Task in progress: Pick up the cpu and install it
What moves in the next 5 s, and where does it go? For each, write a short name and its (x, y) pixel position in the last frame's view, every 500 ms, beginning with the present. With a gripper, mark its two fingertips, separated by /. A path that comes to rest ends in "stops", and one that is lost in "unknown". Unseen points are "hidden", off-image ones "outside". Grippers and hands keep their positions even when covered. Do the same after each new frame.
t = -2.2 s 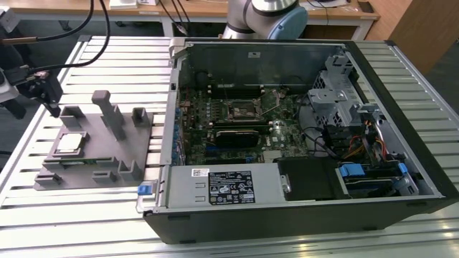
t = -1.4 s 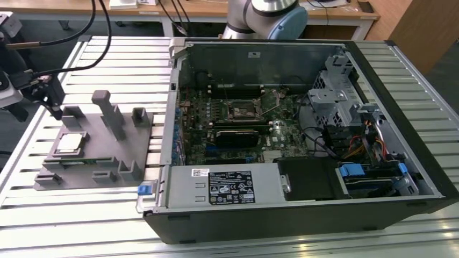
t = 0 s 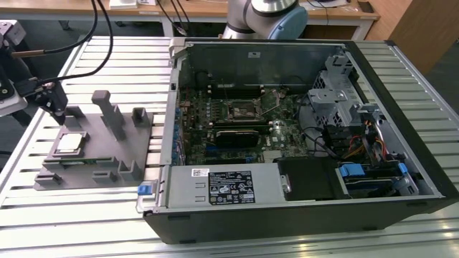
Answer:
gripper: (65, 123)/(34, 125) (66, 125)/(35, 127) (67, 127)/(37, 129) (69, 129)/(39, 130) (71, 129)/(41, 131) (72, 131)/(43, 132) (74, 133)/(45, 134) (75, 134)/(46, 136) (76, 136)/(47, 137) stops

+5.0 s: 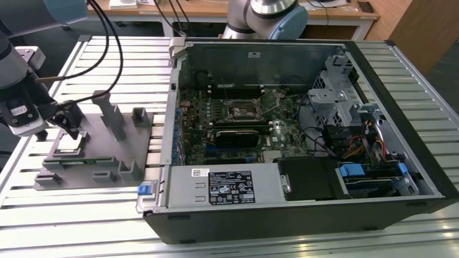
gripper: (78, 138)/(50, 139) (79, 138)/(50, 140) (80, 139)/(52, 140) (81, 140)/(53, 141) (82, 140)/(54, 142) (83, 141)/(55, 142) (84, 142)/(56, 143) (83, 143)/(60, 144) stops

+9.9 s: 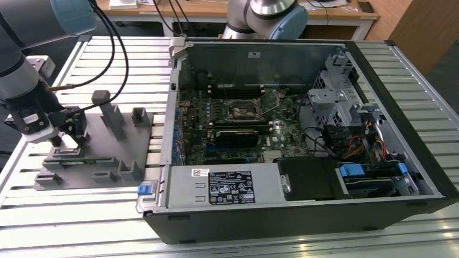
square silver CPU: (70, 143) (70, 143) (70, 143) (70, 143) (69, 142) (68, 141) (67, 140) (65, 137) (60, 133) (56, 129) (52, 124)
gripper: (82, 143)/(63, 144) (84, 143)/(61, 144) (83, 143)/(60, 144) (83, 143)/(61, 144) (82, 144)/(63, 145) (82, 144)/(63, 145) (81, 142)/(61, 143) (78, 139)/(58, 140) (75, 135)/(54, 136) (71, 130)/(50, 131) (68, 126)/(47, 127)

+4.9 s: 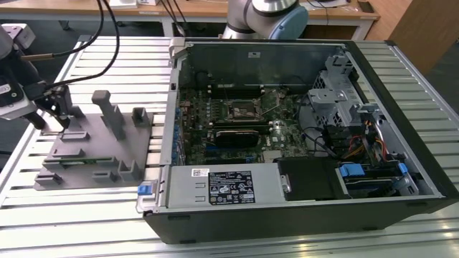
square silver CPU: (53, 125) (49, 120) (44, 115) (39, 110) (33, 102) (27, 95) (21, 88) (14, 80) (10, 74) (11, 73) (15, 72)
gripper: (69, 127)/(48, 128) (65, 122)/(43, 123) (62, 118)/(39, 118) (58, 112)/(34, 113) (53, 106)/(29, 107) (48, 99)/(23, 100) (42, 92)/(17, 93) (37, 85)/(11, 85) (32, 78)/(5, 78) stops

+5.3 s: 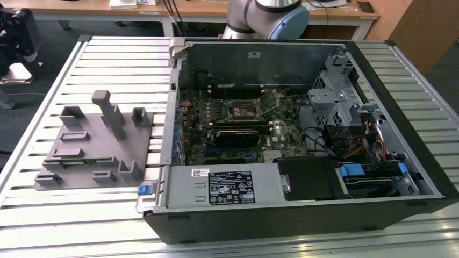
square silver CPU: (19, 72) (34, 72) (50, 72) (65, 72) (80, 72) (94, 72) (108, 72) (122, 72) (136, 72) (150, 71) (161, 71)
gripper: (40, 77)/(13, 77) (54, 77)/(27, 77) (68, 77)/(42, 77) (85, 76)/(59, 77) (98, 76)/(72, 77) (112, 77)/(86, 77) (125, 76)/(100, 77) (138, 76)/(114, 76) (152, 76)/(127, 76) (165, 75)/(141, 76) (177, 75)/(153, 75)

